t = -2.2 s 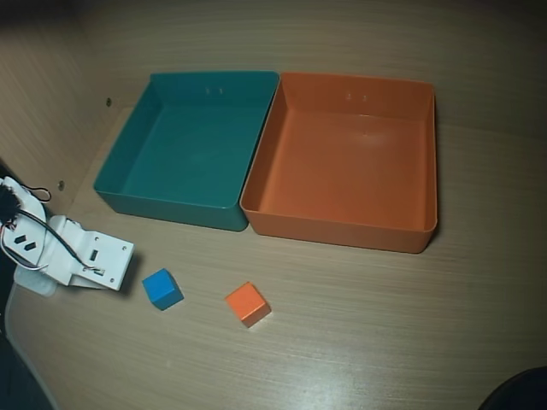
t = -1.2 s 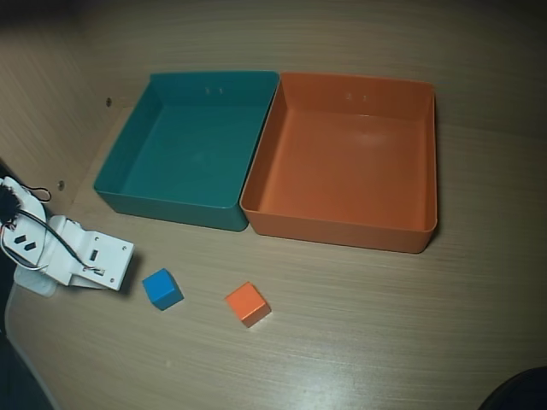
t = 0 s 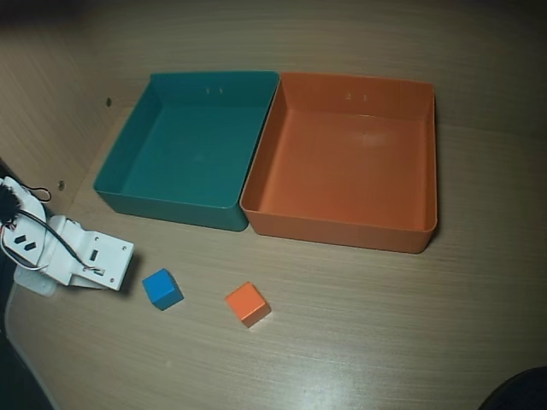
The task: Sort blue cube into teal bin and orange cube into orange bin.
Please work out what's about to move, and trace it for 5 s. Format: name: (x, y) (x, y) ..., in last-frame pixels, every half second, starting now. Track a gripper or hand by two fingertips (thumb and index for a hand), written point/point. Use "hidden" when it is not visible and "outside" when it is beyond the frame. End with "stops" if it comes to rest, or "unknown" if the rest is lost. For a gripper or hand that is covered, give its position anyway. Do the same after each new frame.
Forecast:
blue cube: (162, 289) (162, 289) (162, 289) (162, 289) (162, 289) (162, 289) (162, 289) hidden hidden (162, 288) (141, 186)
gripper: (107, 290)/(107, 289) (107, 290)/(107, 289) (101, 283)/(101, 282) (103, 277)/(109, 250) (160, 298)/(158, 264) (169, 304)/(157, 274) (173, 311)/(159, 282) (171, 314)/(157, 286) (171, 314)/(162, 297) (164, 311)/(158, 292) (147, 218)/(150, 197)

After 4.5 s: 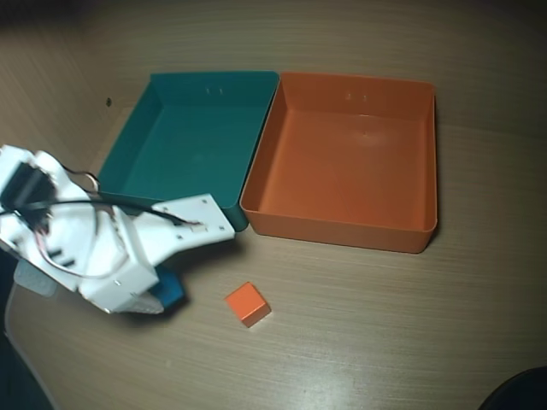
blue cube: (162, 288) (141, 186) (162, 122) (190, 149) (194, 158) (199, 168) (200, 170) hidden (200, 170) stops
gripper: (164, 311)/(158, 292) (147, 218)/(150, 197) (170, 143)/(167, 129) (196, 165)/(190, 151) (201, 165)/(195, 151) (200, 163)/(187, 133) (204, 169)/(203, 166) (208, 202)/(208, 201) (266, 264)/(266, 263) (249, 293)/(247, 289) (254, 305)/(231, 259)

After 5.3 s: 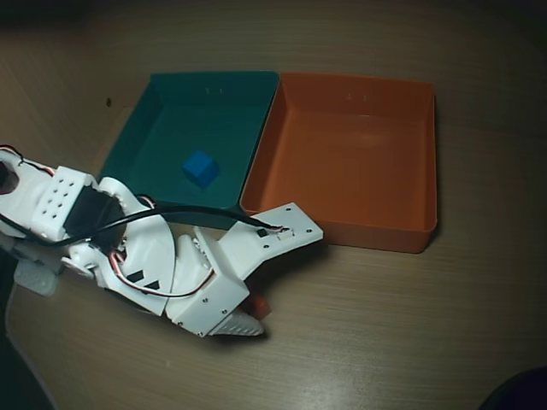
orange cube: (249, 304) (249, 304) (249, 304) (250, 307) (251, 310) (255, 302) (251, 232) (285, 165) (318, 128) (337, 151) (336, 190)
gripper: (261, 330)/(240, 282) (259, 340)/(237, 293) (263, 327)/(245, 277) (264, 327)/(249, 283) (268, 328)/(262, 310) (272, 319)/(267, 300) (271, 253)/(270, 232) (296, 148)/(294, 126) (345, 141)/(340, 120) (361, 149)/(356, 129) (359, 148)/(347, 105)

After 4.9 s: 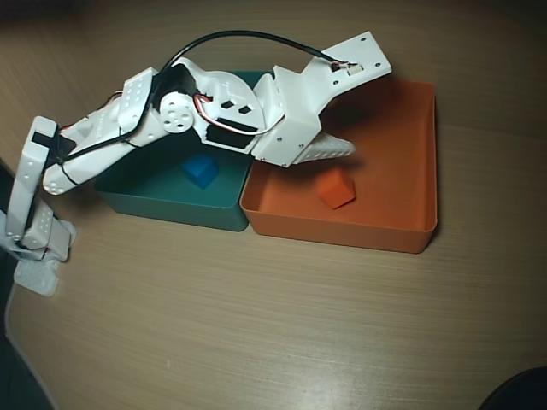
orange cube: (335, 188) (342, 201) (342, 201) (342, 201) (342, 201) (342, 201) (342, 201) (342, 201) (342, 201) (304, 256) (247, 339)
human hand: outside outside outside outside outside outside outside outside outside (292, 269)/(336, 253) (248, 360)/(274, 345)
gripper: (360, 148)/(349, 109) (359, 148)/(347, 104) (360, 149)/(357, 137) (357, 153)/(356, 153) (259, 177)/(259, 176) (127, 268)/(127, 267) (129, 295)/(129, 295) (108, 292)/(108, 291) stops

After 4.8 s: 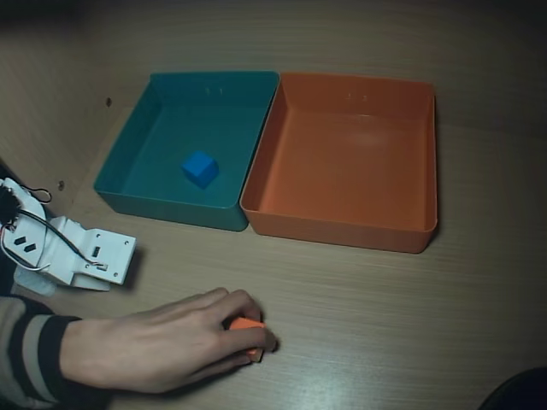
orange cube: (247, 339) (247, 339) (247, 339) (247, 339) (247, 339) hidden hidden hidden (257, 233) (290, 134) (329, 165)
gripper: (107, 292)/(108, 291) (107, 292)/(108, 291) (104, 290)/(104, 289) (107, 277)/(109, 275) (186, 305)/(210, 245) (235, 353)/(260, 290) (242, 374)/(267, 318) (243, 376)/(253, 351) (258, 314)/(267, 287) (300, 128)/(295, 112) (340, 182)/(335, 166)

